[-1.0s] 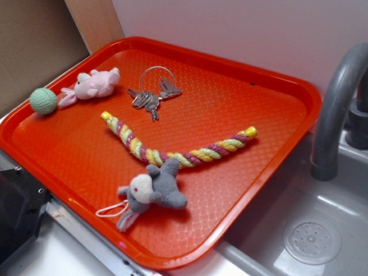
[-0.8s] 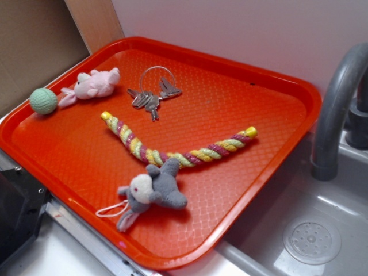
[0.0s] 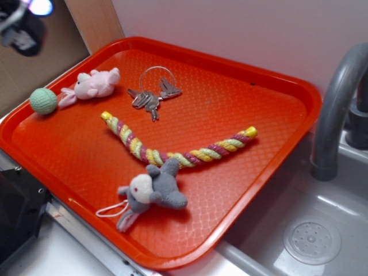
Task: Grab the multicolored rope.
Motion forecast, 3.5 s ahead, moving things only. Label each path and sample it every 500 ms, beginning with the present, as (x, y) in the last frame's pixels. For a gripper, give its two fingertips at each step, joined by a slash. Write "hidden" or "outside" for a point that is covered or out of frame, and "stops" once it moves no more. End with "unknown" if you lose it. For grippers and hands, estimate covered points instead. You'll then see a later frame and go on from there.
multicolored twisted rope: (175, 151) (175, 151) (175, 151) (175, 151) (176, 149) (171, 138) (135, 97) (81, 59)
robot's right gripper: (60, 8)/(57, 35) (121, 43)/(101, 79) (134, 82)/(117, 116) (149, 124)/(129, 158) (148, 134)/(136, 158) (145, 137)/(137, 152) (113, 80)/(116, 96) (65, 34)/(80, 44)

